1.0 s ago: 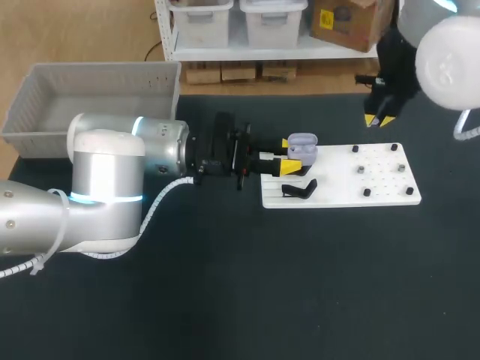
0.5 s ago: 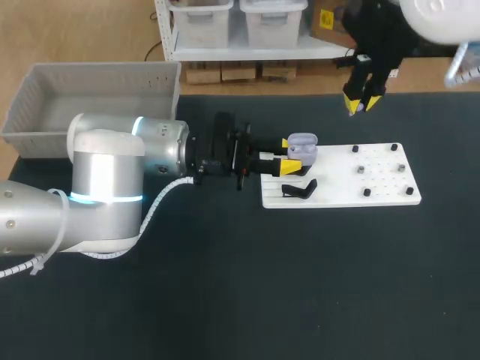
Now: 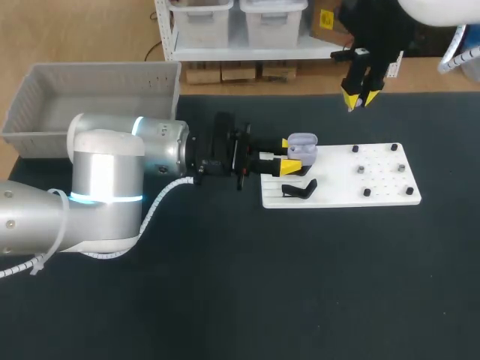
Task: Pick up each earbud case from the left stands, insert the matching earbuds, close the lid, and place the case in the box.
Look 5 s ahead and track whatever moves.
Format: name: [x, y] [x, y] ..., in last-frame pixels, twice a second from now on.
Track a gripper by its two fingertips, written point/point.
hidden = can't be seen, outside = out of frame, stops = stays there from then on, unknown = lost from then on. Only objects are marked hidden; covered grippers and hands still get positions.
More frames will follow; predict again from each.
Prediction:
purple earbud: [355, 104] [332, 108] [312, 121] [301, 131] [300, 138] [297, 142] [296, 144] [297, 144] [298, 145] stops
robot's right gripper: [352, 106]/[361, 105] [328, 110]/[336, 108] [306, 128]/[314, 125] [295, 134]/[303, 131] [296, 140]/[304, 136] [293, 144]/[300, 140] [293, 147]/[300, 143] [294, 146]/[301, 142] [294, 147]/[302, 143] [289, 150]/[304, 142] [289, 122]/[335, 106]

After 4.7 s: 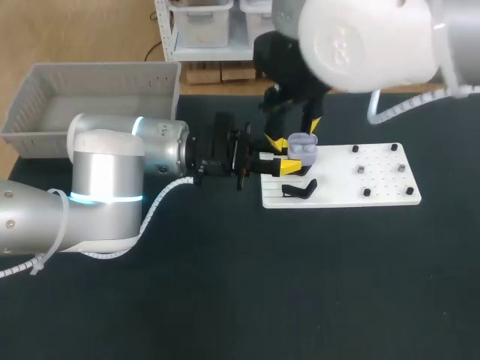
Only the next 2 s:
purple earbud case: [302, 150] [302, 150] [302, 150] [302, 154] [290, 144]
robot's left gripper: [301, 152]/[300, 163] [301, 152]/[300, 163] [301, 152]/[300, 163] [301, 152]/[300, 163] [287, 144]/[288, 154]
robot's right gripper: [280, 147]/[306, 132] [295, 115]/[344, 105] [303, 127]/[350, 123] [304, 138]/[352, 130] [317, 101]/[367, 87]

